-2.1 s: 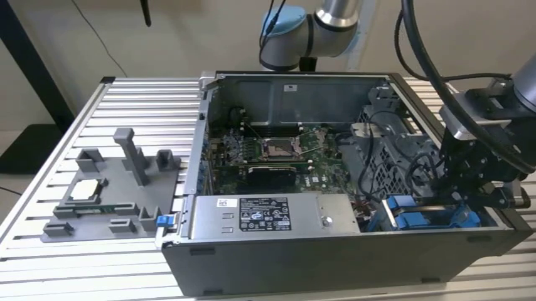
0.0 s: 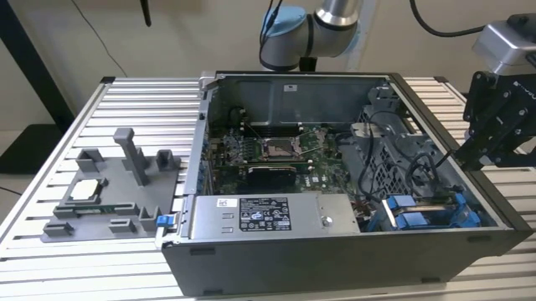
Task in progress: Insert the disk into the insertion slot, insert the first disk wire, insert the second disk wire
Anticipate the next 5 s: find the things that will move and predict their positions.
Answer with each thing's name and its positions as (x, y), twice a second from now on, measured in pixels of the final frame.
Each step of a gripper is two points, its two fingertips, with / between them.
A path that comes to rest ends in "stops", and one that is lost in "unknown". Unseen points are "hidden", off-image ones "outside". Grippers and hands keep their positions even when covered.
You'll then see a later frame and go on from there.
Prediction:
gripper: (455, 130)/(492, 184) (455, 130)/(492, 184) (456, 129)/(493, 183) (458, 127)/(494, 180) (460, 126)/(497, 178) (464, 125)/(501, 177) (469, 124)/(506, 175) (466, 123)/(503, 174) (464, 123)/(500, 174) stops

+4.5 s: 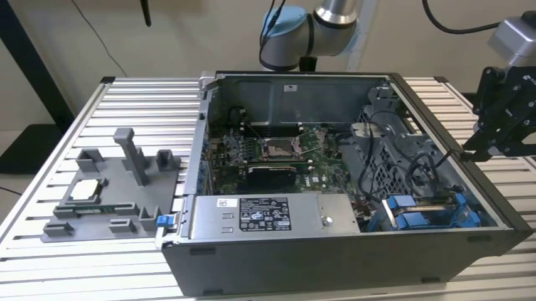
gripper: (464, 123)/(499, 174) (462, 125)/(497, 175) (460, 124)/(494, 174) (459, 125)/(492, 175) (460, 125)/(492, 175) (459, 123)/(491, 173) (460, 123)/(492, 173) (461, 122)/(492, 172) (460, 122)/(491, 171) (457, 124)/(487, 174) (454, 126)/(484, 175)

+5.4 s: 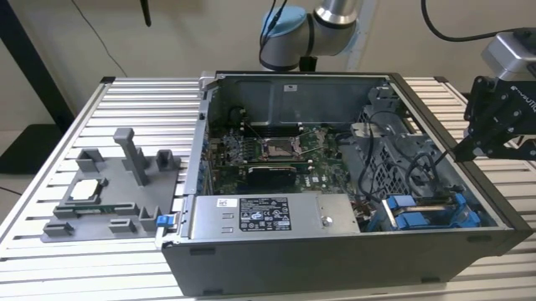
black disk cable connector: (457, 154) (457, 153) (455, 151) (451, 149) (444, 148) (436, 147) (427, 148) (419, 154) (419, 162) stops
gripper: (454, 126)/(483, 176) (456, 136)/(475, 168) (460, 153)/(460, 153) (456, 150)/(456, 150) (449, 148)/(449, 148) (440, 148)/(440, 148) (427, 149)/(427, 149) (422, 155)/(422, 155) (422, 163)/(422, 163) (422, 168)/(422, 168) (422, 168)/(422, 168)

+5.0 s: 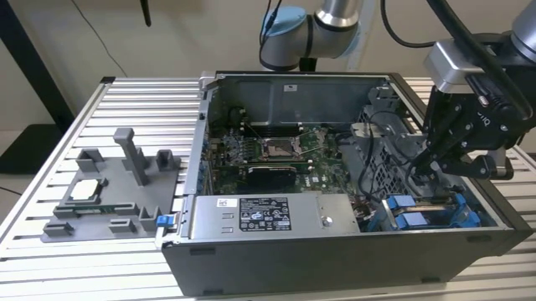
black disk cable connector: (420, 166) (419, 169) (419, 173) (418, 177) (418, 179) (418, 181) (420, 182) stops
gripper: (422, 168)/(422, 168) (422, 169)/(422, 169) (422, 175)/(422, 175) (421, 178)/(421, 178) (420, 181)/(420, 181) (420, 184)/(420, 184) stops

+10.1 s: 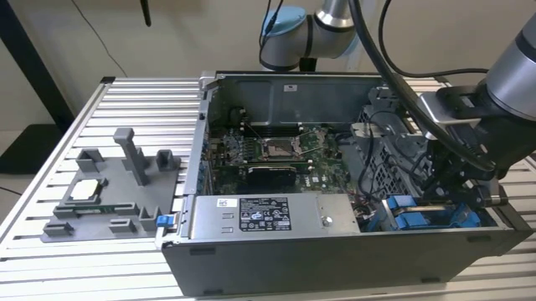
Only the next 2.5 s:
gripper: (430, 191)/(430, 191) (430, 193)/(430, 193) (426, 183)/(436, 202) (425, 159)/(452, 212) (429, 153)/(457, 207) (431, 148)/(461, 202)

